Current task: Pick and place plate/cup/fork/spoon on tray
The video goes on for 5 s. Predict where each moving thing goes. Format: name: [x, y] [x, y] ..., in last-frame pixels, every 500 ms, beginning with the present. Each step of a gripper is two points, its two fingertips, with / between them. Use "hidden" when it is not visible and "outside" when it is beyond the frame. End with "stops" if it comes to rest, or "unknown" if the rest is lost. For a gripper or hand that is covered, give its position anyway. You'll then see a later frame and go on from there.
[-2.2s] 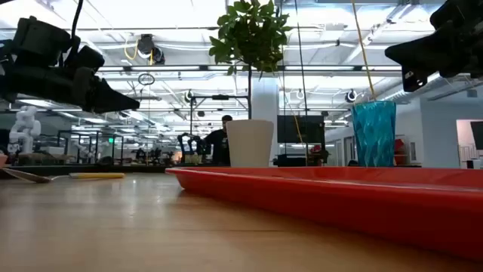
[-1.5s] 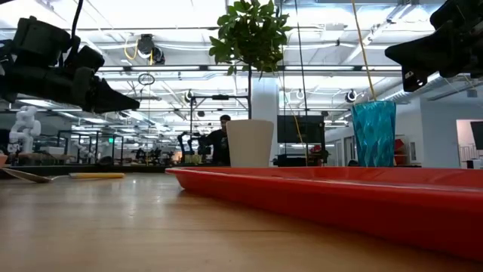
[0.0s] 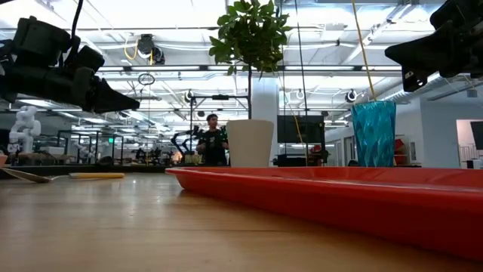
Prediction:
robot's left gripper: [140, 106]/[140, 106] [140, 106]/[140, 105] [143, 79]/[143, 76] [142, 81]/[141, 78] outside [164, 8]/[162, 4] [209, 71]/[208, 69] [213, 100]/[214, 96] [215, 142]/[220, 137] [211, 166]/[214, 164] [213, 172]/[216, 171]
robot's right gripper: [390, 60]/[390, 60] [390, 60]/[390, 60] [390, 60]/[390, 60] [383, 57]/[383, 57] [383, 45]/[383, 45] [383, 41]/[383, 41] [381, 42]/[381, 42] [381, 51]/[381, 51] [381, 64]/[381, 64] [381, 68]/[381, 68] [385, 68]/[385, 68]

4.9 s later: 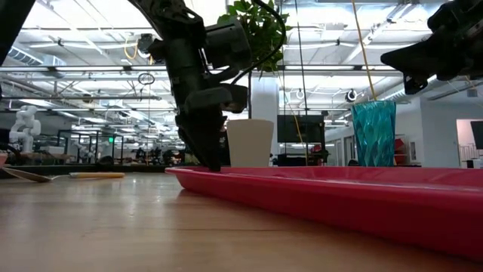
red plastic tray: [355, 198] [355, 198] [355, 198] [355, 198] [355, 198] [354, 198] [352, 198] [346, 197] [338, 195] [323, 196] [315, 196]
robot's left gripper: [213, 172]/[216, 171] [213, 172]/[217, 171] [213, 172]/[216, 171] [215, 171]/[217, 170] [218, 170]/[219, 170] [218, 170]/[217, 170] [208, 172]/[206, 174] [189, 177]/[185, 179] [175, 180]/[168, 183] [153, 183]/[144, 187] [141, 184]/[131, 188]
robot's right gripper: [385, 68]/[385, 68] [408, 86]/[408, 86] [399, 52]/[399, 52] outside outside outside outside outside outside outside [465, 189]/[465, 189]

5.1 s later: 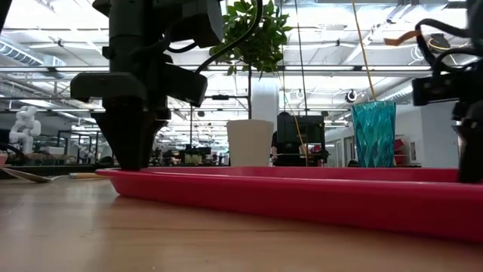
red plastic tray: [314, 196] [316, 200] [318, 204] [321, 209] [309, 210] [297, 212] [285, 213] [274, 208] [269, 201] [269, 199] [261, 204]
robot's left gripper: [141, 184]/[131, 188] [150, 170]/[143, 174] [155, 168]/[150, 173] [157, 167]/[150, 172] [159, 166]/[147, 172] [160, 166]/[148, 172] [172, 161]/[159, 167] [206, 142]/[194, 146] [223, 74]/[215, 70] [221, 71]/[212, 67] [219, 67]/[209, 62]
robot's right gripper: [452, 187]/[452, 187] [480, 132]/[480, 132] outside outside outside outside outside [418, 159]/[416, 159] [414, 157]/[413, 156] [421, 156]/[418, 155] [405, 156]/[403, 155]

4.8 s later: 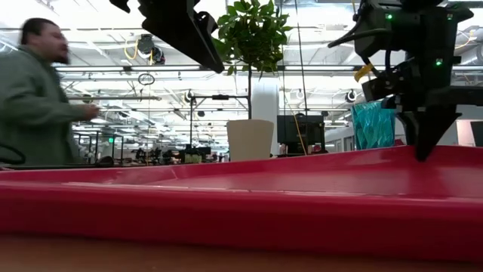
red plastic tray: [264, 204] [255, 205] [248, 214] [244, 196] [248, 195] [248, 195] [248, 195] [258, 194] stops
robot's left gripper: [221, 70]/[211, 65] [217, 64]/[206, 59] [217, 65]/[205, 59] [213, 63]/[201, 57] [208, 67]/[195, 61] [211, 72]/[199, 67] [199, 106]/[189, 106] [199, 112]/[189, 112] [199, 112]/[189, 112] [203, 111]/[195, 110] [202, 110]/[191, 111]
robot's right gripper: [418, 157]/[415, 155] [394, 157]/[392, 155] [389, 158]/[386, 157] [386, 159]/[379, 155] [392, 164]/[383, 160] [417, 140]/[407, 141] [466, 157]/[455, 158] outside/[469, 176] [440, 171]/[430, 165] outside outside

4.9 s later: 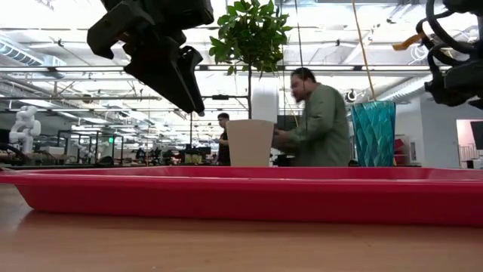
red plastic tray: [259, 194] [259, 194] [249, 194] [244, 194] [243, 194] [243, 194] [243, 196] [238, 204] stops
robot's left gripper: [201, 110]/[191, 110] [202, 110]/[191, 111] [199, 112]/[188, 113] [198, 112]/[187, 113] [199, 112]/[188, 113] [199, 112]/[188, 113] [199, 112]/[188, 113] [199, 112]/[188, 113] [197, 113]/[186, 114] [195, 115]/[184, 115] [193, 115]/[181, 116]
robot's right gripper: outside outside outside outside [477, 162]/outside [481, 170]/outside outside [478, 182]/outside [456, 178]/[467, 180] [464, 179]/[473, 179] [463, 188]/[472, 189]

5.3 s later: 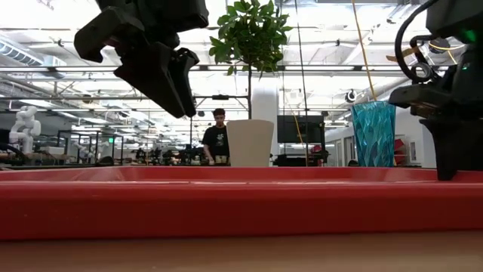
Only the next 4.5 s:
red plastic tray: [237, 202] [238, 199] [240, 196] [240, 196] [239, 196] [239, 196] [239, 196] [239, 196] [239, 196] [241, 190]
robot's left gripper: [193, 115]/[181, 116] [198, 114]/[188, 116] [202, 112]/[191, 114] [202, 112]/[191, 114] [200, 113]/[190, 114] [165, 133]/[164, 135] [162, 139]/[161, 143] [172, 155]/[168, 161] [180, 163]/[177, 168] [180, 169]/[178, 176]
robot's right gripper: [460, 194]/[469, 195] [466, 188]/[476, 189] [441, 179]/[453, 182] [406, 152]/[427, 162] [394, 121]/[410, 134] outside outside outside outside/[342, 0] outside/[341, 2]

